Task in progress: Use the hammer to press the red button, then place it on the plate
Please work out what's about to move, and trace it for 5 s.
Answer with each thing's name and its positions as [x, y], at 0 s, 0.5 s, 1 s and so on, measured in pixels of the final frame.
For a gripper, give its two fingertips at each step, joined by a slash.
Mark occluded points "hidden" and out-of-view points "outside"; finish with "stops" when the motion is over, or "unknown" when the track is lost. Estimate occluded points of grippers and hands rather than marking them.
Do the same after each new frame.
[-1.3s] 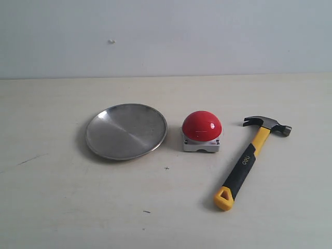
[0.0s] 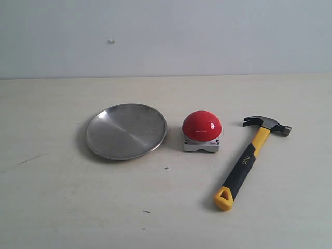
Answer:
right gripper: outside outside outside [309, 103]/[317, 106] [286, 115]/[296, 120] [278, 115]/[288, 121] [277, 104]/[286, 110] [275, 85]/[283, 92] [275, 103]/[281, 108] [275, 120]/[279, 123] [284, 132]/[287, 132]

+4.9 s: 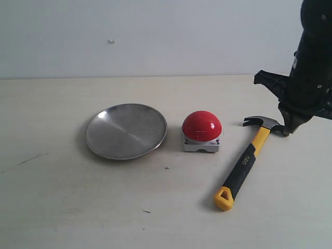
right gripper: [286, 133]/[290, 133] [272, 128]/[275, 129] [265, 144]/[269, 146] [266, 142]/[272, 145] [268, 139]/[274, 143] [270, 134]/[278, 139] [263, 130]/[274, 137] [258, 128]/[273, 138] [256, 127]/[274, 137] stops

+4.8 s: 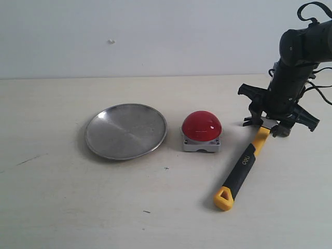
black and yellow claw hammer: [250, 158] [250, 158] [250, 158] [250, 158] [250, 158] [250, 158] [250, 158] [250, 158] [245, 156] [245, 159] [249, 169]
right gripper: [255, 126]/[274, 136] [255, 128]/[275, 139] [255, 128]/[275, 139] [255, 129]/[275, 140] [254, 131]/[274, 143] [254, 131]/[274, 142] [254, 132]/[273, 144] [253, 134]/[271, 146] [253, 135]/[266, 144] [255, 138]/[266, 147] [259, 146]/[271, 154]

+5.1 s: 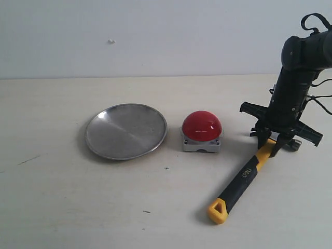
black and yellow claw hammer: [250, 171] [250, 171] [280, 180] [311, 181] [322, 177] [317, 175] [299, 175] [274, 173] [248, 172] [223, 170] [215, 177]
right gripper: [260, 148]/[272, 156] [260, 148]/[272, 156] [275, 151]/[290, 154] [294, 155]/[309, 154] [300, 159]/[315, 155] [292, 157]/[306, 152] [274, 151]/[285, 146] [256, 139]/[263, 133] [238, 127]/[240, 120] [223, 118]/[223, 111] [220, 123]/[221, 116]

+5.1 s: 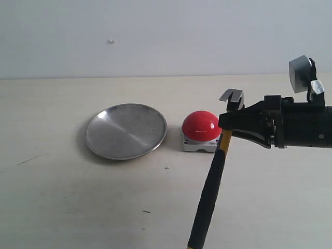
black and yellow claw hammer: [214, 179] [215, 170] [218, 169] [229, 139] [233, 123] [236, 111] [238, 99] [233, 92] [204, 114] [174, 136] [174, 140]
right gripper: [219, 125]/[220, 117] [222, 118]/[222, 109] [224, 118]/[224, 110] [236, 91]/[238, 83] [239, 78]/[242, 69] [240, 68]/[243, 60] [241, 59]/[244, 50] [236, 50]/[239, 42] [203, 70]/[206, 61] [171, 89]/[173, 80] [170, 93]/[172, 84]

